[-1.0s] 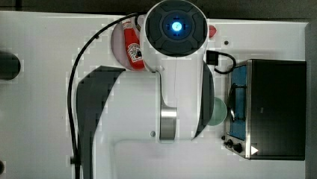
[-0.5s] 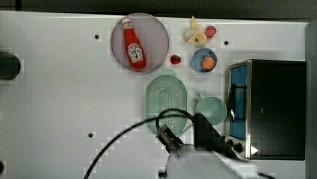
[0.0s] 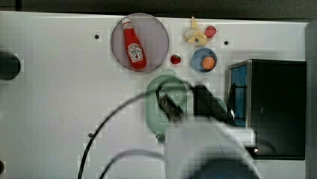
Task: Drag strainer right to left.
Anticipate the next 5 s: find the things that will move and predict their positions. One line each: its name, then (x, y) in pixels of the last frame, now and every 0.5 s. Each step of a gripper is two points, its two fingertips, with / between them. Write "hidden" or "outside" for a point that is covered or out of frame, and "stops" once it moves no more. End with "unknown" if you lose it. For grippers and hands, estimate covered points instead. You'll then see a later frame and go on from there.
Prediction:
green oval strainer: (166, 106) (166, 106) (166, 106) (166, 106) (164, 106) (156, 105) (141, 105) (124, 107) (114, 106) (101, 105) (85, 105)
gripper: (192, 135)/(170, 105) (172, 122)/(160, 101) (165, 114)/(160, 94) (160, 112)/(157, 92) (157, 122)/(154, 102) (148, 114)/(147, 94) (128, 118)/(127, 99) (111, 119)/(110, 99) (101, 118)/(101, 98) (88, 114)/(89, 94) (71, 116)/(71, 97)

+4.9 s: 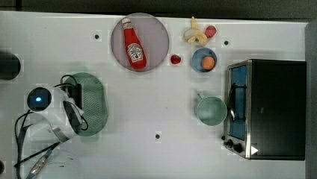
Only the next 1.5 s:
green oval strainer: (87, 104) (78, 106) (74, 105) (75, 107)
gripper: (74, 115)/(74, 95) (65, 116)/(64, 96) (63, 116)/(64, 97) (68, 119)/(68, 99)

